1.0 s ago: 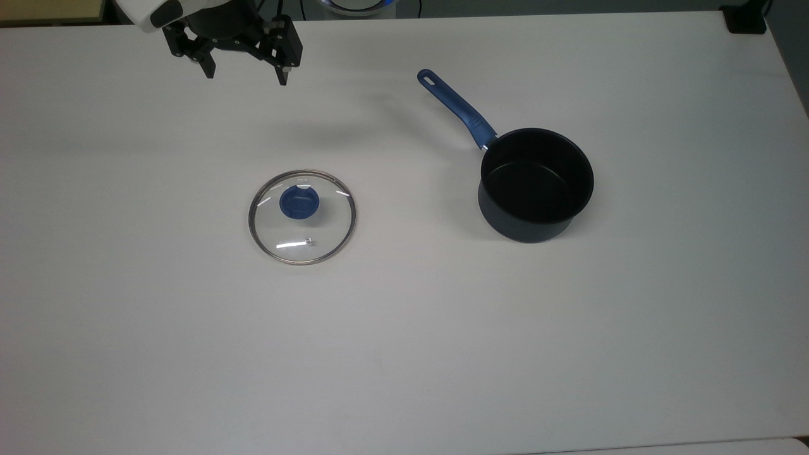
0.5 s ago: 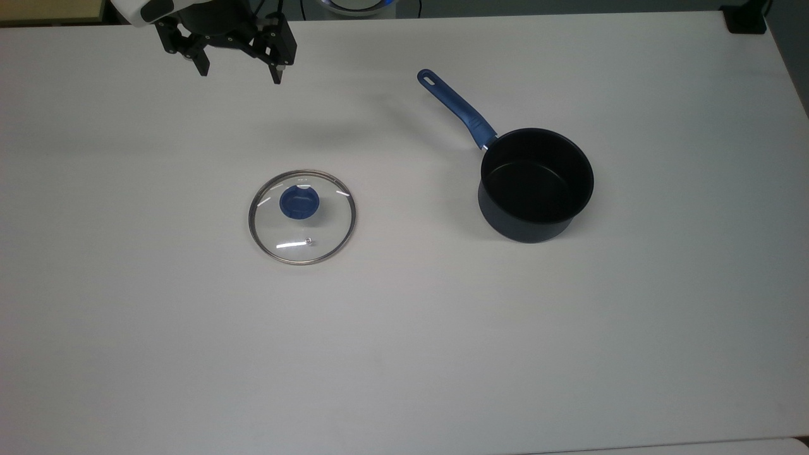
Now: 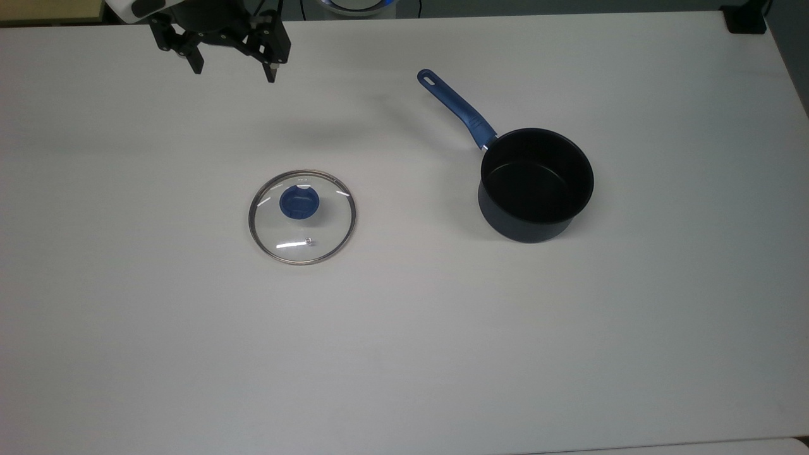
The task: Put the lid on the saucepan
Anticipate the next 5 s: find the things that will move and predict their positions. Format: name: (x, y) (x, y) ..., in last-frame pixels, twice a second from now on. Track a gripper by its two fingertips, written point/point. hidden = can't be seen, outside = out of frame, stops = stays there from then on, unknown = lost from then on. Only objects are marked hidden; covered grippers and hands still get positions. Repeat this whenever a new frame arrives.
glass lid with blue knob: (302, 216) (302, 216) (302, 216) (302, 216) (302, 216) (302, 216) (304, 217) (294, 211) (269, 185) (280, 182) (379, 176)
gripper: (203, 68)/(269, 76) (200, 68)/(266, 77) (217, 99)/(280, 108) (247, 156)/(306, 162) (276, 191)/(330, 195) (278, 202)/(329, 206) (285, 205)/(323, 208) (273, 198)/(313, 202) (245, 169)/(287, 175) (250, 165)/(293, 173) (361, 160)/(404, 166)

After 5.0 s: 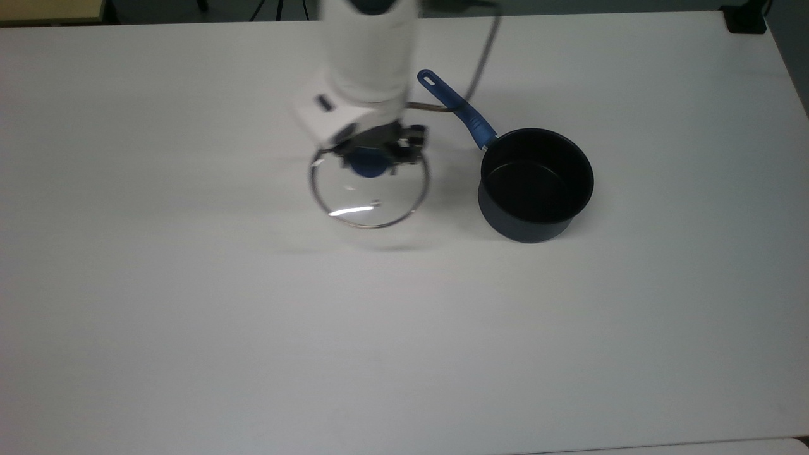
glass lid with blue knob: (369, 177) (458, 164) (506, 159) (534, 167) (536, 170) stops
gripper: (348, 161)/(391, 167) (442, 149)/(485, 154) (498, 140)/(540, 144) (525, 151)/(565, 155) (525, 154)/(565, 158) (524, 158)/(564, 162) (525, 160)/(565, 164) (515, 160)/(571, 167) (501, 148)/(561, 153) (448, 95)/(515, 98) (348, 34)/(421, 33)

